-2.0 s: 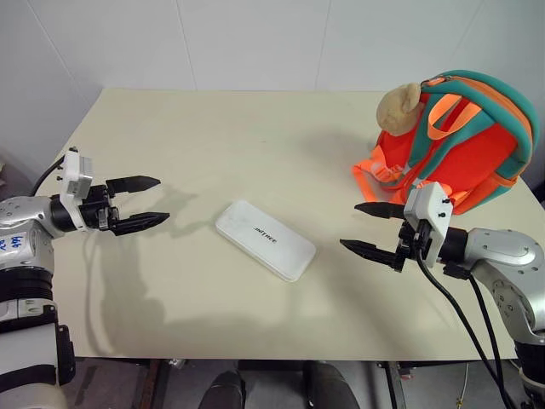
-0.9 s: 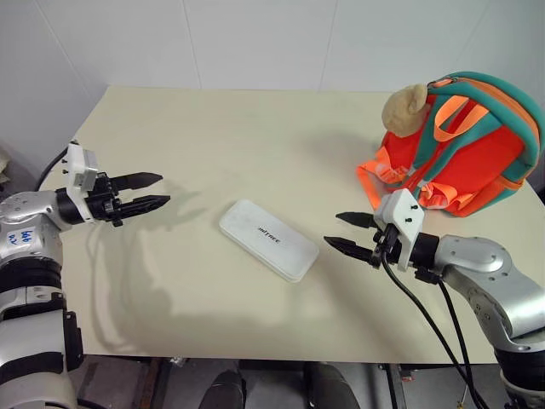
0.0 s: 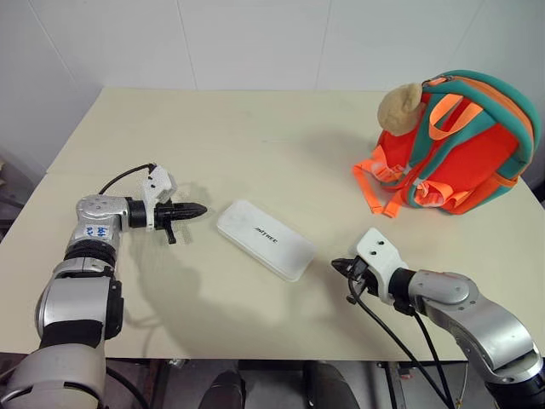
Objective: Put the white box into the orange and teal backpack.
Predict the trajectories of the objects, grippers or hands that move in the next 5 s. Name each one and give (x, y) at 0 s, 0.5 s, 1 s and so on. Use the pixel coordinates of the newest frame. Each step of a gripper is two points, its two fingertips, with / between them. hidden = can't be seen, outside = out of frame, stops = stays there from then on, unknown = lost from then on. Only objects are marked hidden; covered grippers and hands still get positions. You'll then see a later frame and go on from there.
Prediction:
white plastic box: (267, 240) (267, 240) (267, 241) (268, 244) (272, 250) (277, 255) (279, 258) stops
left gripper: (206, 209)/(207, 210) (220, 207)/(220, 209) (225, 208)/(225, 211) (224, 219)/(223, 222) (221, 239)/(221, 241) (223, 254)/(223, 257) (225, 258)/(224, 261) (225, 256)/(224, 259) (211, 231)/(214, 238) (192, 185)/(209, 209) (194, 204)/(209, 221)
right gripper: (332, 262)/(331, 263) (316, 264)/(316, 266) (311, 262)/(310, 263) (317, 260)/(316, 262) (325, 256)/(324, 258) (330, 253)/(330, 255) (333, 253)/(333, 256) (338, 255)/(338, 257) (352, 244)/(349, 252) (357, 226)/(344, 257) (355, 224)/(340, 252)

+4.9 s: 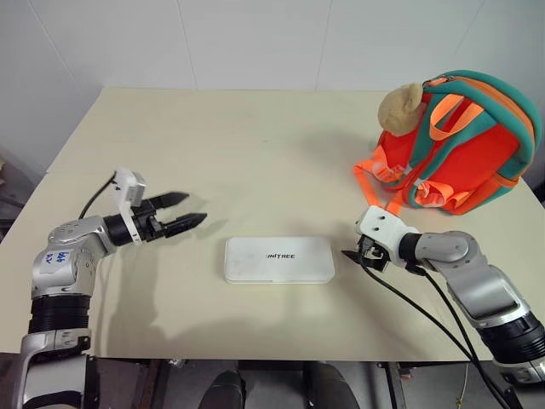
white plastic box: (280, 259) (280, 259) (280, 259) (284, 259) (284, 258) (283, 257) (283, 256) (271, 235) (266, 217) (264, 210) (263, 210)
left gripper: (189, 194)/(207, 215) (212, 241)/(219, 246) (222, 257)/(228, 258) (233, 254)/(241, 254) (240, 254)/(249, 253) (246, 251)/(256, 249) (250, 251)/(257, 249) (238, 232)/(244, 230) (231, 218)/(237, 215) (229, 213)/(235, 209) (228, 212)/(234, 209)
right gripper: (356, 223)/(341, 251) (350, 225)/(336, 254) (347, 225)/(333, 255) (347, 225)/(334, 254) (345, 226)/(334, 254) (345, 226)/(333, 255) (345, 226)/(335, 255) (367, 211)/(348, 238) (426, 179)/(393, 201) (452, 158)/(414, 171) (440, 145)/(404, 154)

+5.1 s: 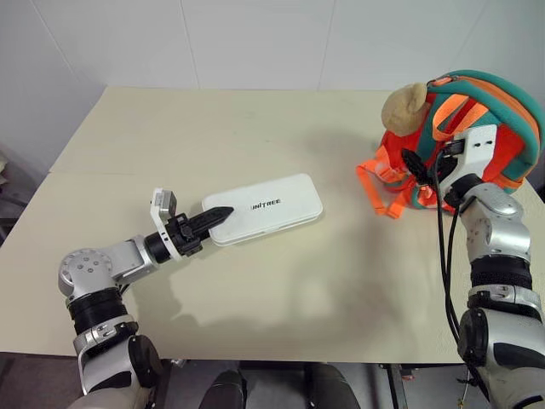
white plastic box: (262, 210) (257, 208) (228, 194) (227, 193) (219, 189) (210, 186) (193, 185) (168, 143) (176, 177) (197, 162) (225, 169)
orange and teal backpack: (458, 145) (457, 141) (451, 142) (435, 145) (401, 165) (368, 184) (350, 204) (357, 210) (362, 208) stops
beige plush zipper charm: (406, 111) (399, 109) (391, 110) (370, 113) (334, 149) (298, 185) (278, 214) (288, 216) (295, 213) (292, 213) (291, 209)
left gripper: (228, 212)/(234, 209) (223, 211)/(229, 208) (198, 199)/(204, 195) (198, 196)/(204, 193) (191, 192)/(195, 189) (183, 188)/(187, 185) (166, 186)/(169, 183) (136, 155)/(138, 153) (135, 179)/(138, 184) (157, 159)/(160, 166) (184, 160)/(187, 172)
right gripper: (438, 142)/(402, 150) (426, 145)/(410, 151) (404, 143)/(387, 151) (383, 139)/(369, 146) (362, 177)/(348, 186) (341, 215)/(328, 226) (329, 252)/(317, 265) (338, 260)/(327, 273) (342, 256)/(332, 268) (339, 254)/(329, 266) (338, 251)/(328, 263)

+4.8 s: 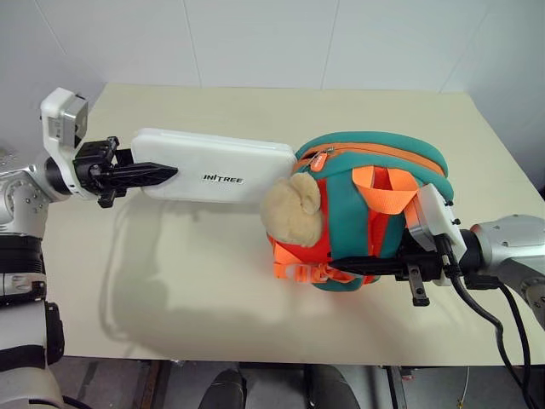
white plastic box: (216, 167) (238, 173) (288, 185) (334, 193) hidden hidden hidden hidden hidden hidden hidden
orange and teal backpack: (359, 205) (362, 205) (359, 205) (355, 203) (354, 203) (347, 203) (341, 203) (340, 202) (338, 201) stops
beige plush zipper charm: (292, 211) (290, 206) (283, 209) (276, 204) (270, 204) (268, 207) (270, 210) (271, 210) (273, 210) (275, 210) (268, 203)
left gripper: (175, 158)/(178, 170) (198, 161)/(200, 176) (252, 170)/(252, 190) (303, 180)/(300, 201) (320, 183)/(313, 212) (304, 174)/(295, 213) (281, 167)/(272, 214) (270, 174)/(272, 226) (259, 180)/(272, 238) (266, 187)/(283, 235) (261, 187)/(274, 217)
right gripper: (339, 252)/(329, 264) (337, 250)/(327, 262) (330, 248)/(320, 260) (324, 244)/(314, 255) (322, 244)/(311, 255) (320, 244)/(310, 255) (319, 243)/(309, 254) (318, 241)/(308, 252) (317, 239)/(307, 249) stops

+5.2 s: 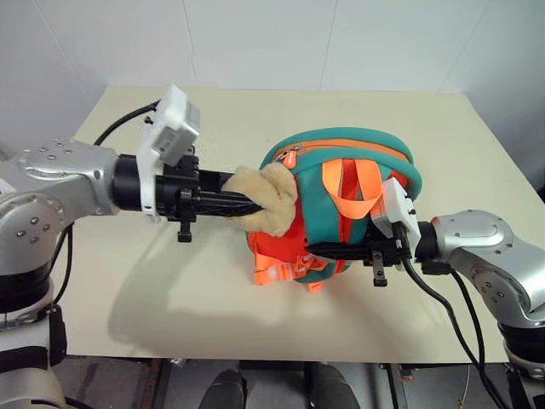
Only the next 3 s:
beige plush zipper charm: (262, 199) (216, 188) (209, 216) (216, 237) (225, 239) stops
left gripper: (252, 185)/(263, 208) (211, 176)/(218, 196) (206, 202)/(210, 221) (215, 224)/(216, 240) (221, 216)/(221, 238) (201, 191)/(202, 223) (178, 174)/(181, 210)
right gripper: (315, 238)/(305, 248) (317, 241)/(307, 251) (316, 239)/(306, 250) (316, 239)/(306, 249) (323, 233)/(311, 255) (366, 229)/(354, 267) (414, 229)/(403, 267)

